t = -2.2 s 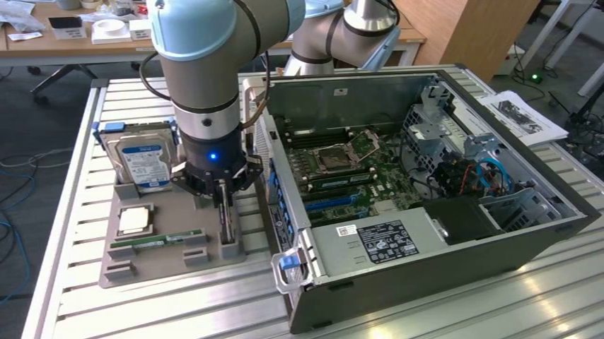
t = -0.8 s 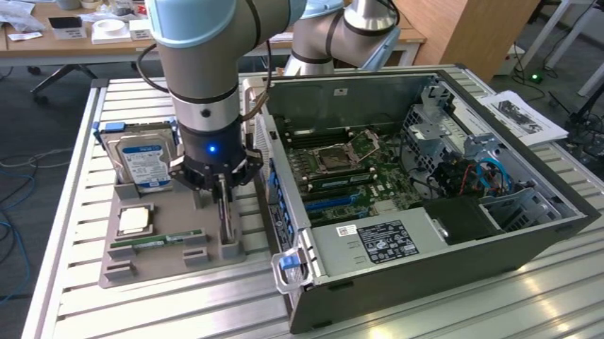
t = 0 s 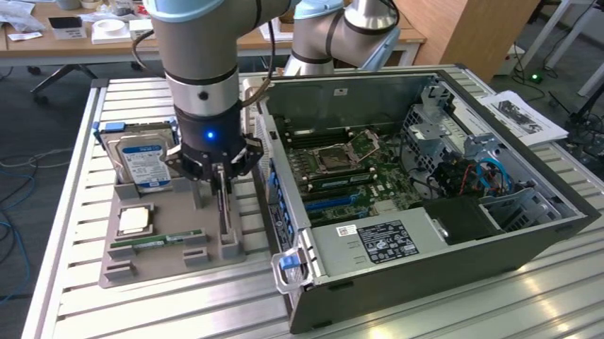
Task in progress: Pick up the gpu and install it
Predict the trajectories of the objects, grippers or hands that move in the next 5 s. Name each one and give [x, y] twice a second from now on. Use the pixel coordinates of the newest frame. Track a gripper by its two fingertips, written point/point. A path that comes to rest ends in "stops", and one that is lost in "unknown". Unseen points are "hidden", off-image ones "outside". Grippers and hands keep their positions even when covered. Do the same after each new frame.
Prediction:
graphics card: [223, 194] [222, 187] [221, 179] [220, 172] [219, 165] [218, 159] [217, 152] [217, 146] [216, 140] [215, 135] [215, 131]
gripper: [228, 191]/[217, 192] [227, 184]/[216, 185] [227, 176]/[215, 177] [226, 168]/[214, 170] [225, 162]/[213, 163] [224, 156]/[212, 157] [223, 150]/[211, 151] [223, 144]/[210, 146] [222, 138]/[209, 139] [222, 133]/[208, 134] [221, 127]/[207, 128]

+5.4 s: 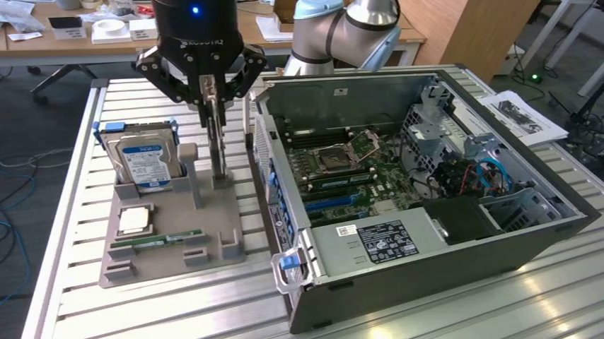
graphics card: [214, 127] [214, 126] [214, 124] [213, 123] [213, 122] [214, 121] [215, 121] [220, 119] [225, 118] [231, 116] [237, 114]
gripper: [221, 124]/[207, 125] [220, 121]/[207, 122] [220, 121]/[207, 122] [220, 121]/[207, 122] [220, 119]/[206, 120] [220, 119]/[206, 120] [221, 118]/[207, 120] [224, 118]/[211, 119] [229, 117]/[216, 119] [235, 117]/[221, 118] [241, 116]/[228, 117]

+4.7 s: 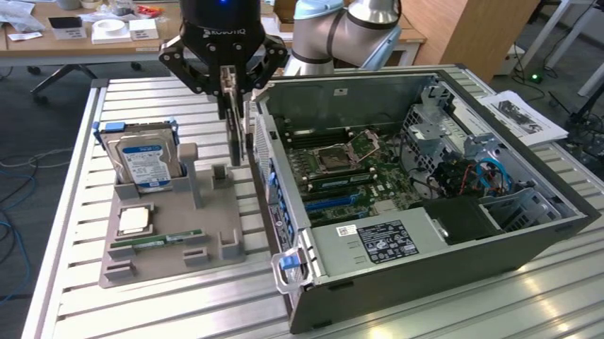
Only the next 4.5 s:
graphics card: [233, 115] [240, 114] [252, 113] [262, 113] [274, 113] [286, 114] [297, 114] [309, 115] [320, 114] [331, 113]
gripper: [237, 117]/[224, 118] [244, 116]/[231, 117] [253, 115]/[240, 116] [263, 114]/[250, 115] [274, 113]/[261, 114] [284, 112]/[272, 113] [296, 110]/[283, 111] [307, 109]/[295, 110] [318, 107]/[306, 108] [328, 106]/[317, 107]

